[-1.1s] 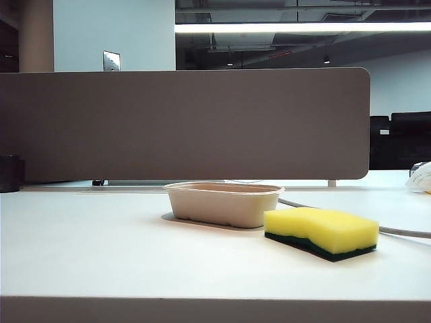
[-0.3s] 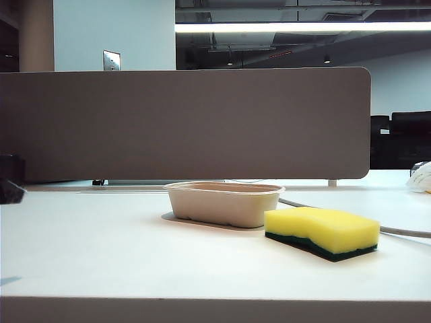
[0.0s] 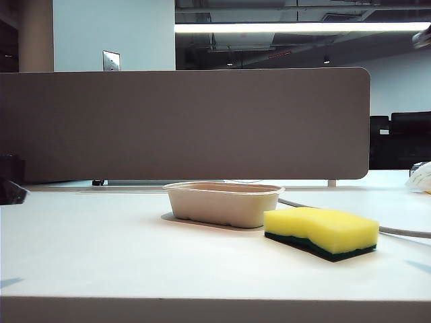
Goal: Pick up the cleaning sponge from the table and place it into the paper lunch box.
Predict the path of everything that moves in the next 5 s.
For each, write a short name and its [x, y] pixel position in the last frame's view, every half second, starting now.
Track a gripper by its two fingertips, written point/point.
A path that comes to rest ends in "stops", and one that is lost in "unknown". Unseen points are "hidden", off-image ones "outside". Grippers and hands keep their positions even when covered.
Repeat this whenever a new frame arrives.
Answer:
yellow and green sponge: [321, 233] [313, 217] [291, 183] [230, 139] [205, 162] [208, 172] [211, 182] [213, 190] stops
beige paper lunch box: [224, 203] [222, 201] [216, 198] [212, 202] stops
robot's left gripper: [16, 200]/[16, 200] [16, 200]/[16, 200] [16, 200]/[16, 200] [16, 200]/[16, 200] [16, 200]/[16, 200] outside outside stops
robot's right gripper: [423, 40]/outside [298, 214]/[343, 211] [298, 193]/[300, 193] [241, 125]/[243, 125] [187, 150]/[225, 156] [222, 79]/[224, 80] outside [377, 2]/[380, 3] [398, 34]/[402, 34] outside outside

